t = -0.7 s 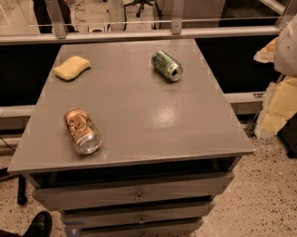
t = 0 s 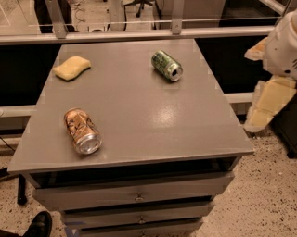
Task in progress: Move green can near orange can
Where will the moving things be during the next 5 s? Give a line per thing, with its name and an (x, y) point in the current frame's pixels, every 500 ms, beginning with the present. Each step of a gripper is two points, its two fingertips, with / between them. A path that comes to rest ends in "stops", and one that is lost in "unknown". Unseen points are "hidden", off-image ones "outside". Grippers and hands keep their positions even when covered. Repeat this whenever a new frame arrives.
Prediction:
green can: (167, 66) (167, 66) (167, 66) (167, 66) (166, 65) (165, 63) (167, 61) (162, 62) (163, 62) (161, 67) (156, 86)
robot gripper with yellow fingers: (248, 129)/(246, 56) (213, 107)/(216, 42) (189, 89)/(197, 40) (172, 74)/(184, 43) (166, 70)/(178, 48) (165, 74)/(174, 53) (161, 78)/(171, 56) (164, 78)/(171, 59) (168, 77)/(173, 59) (170, 83)/(175, 64) (168, 101)/(171, 80)

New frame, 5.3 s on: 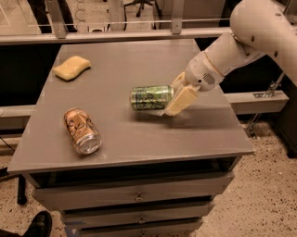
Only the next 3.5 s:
green can: (152, 98) (140, 114) (129, 125) (126, 128) (123, 128) (128, 130) stops
robot gripper with yellow fingers: (166, 113)/(168, 91) (158, 128)/(157, 103) (149, 138)/(147, 110) (146, 142)/(143, 112) (143, 141)/(140, 112) (158, 156)/(138, 103) (165, 147)/(146, 95) (171, 139)/(155, 88)

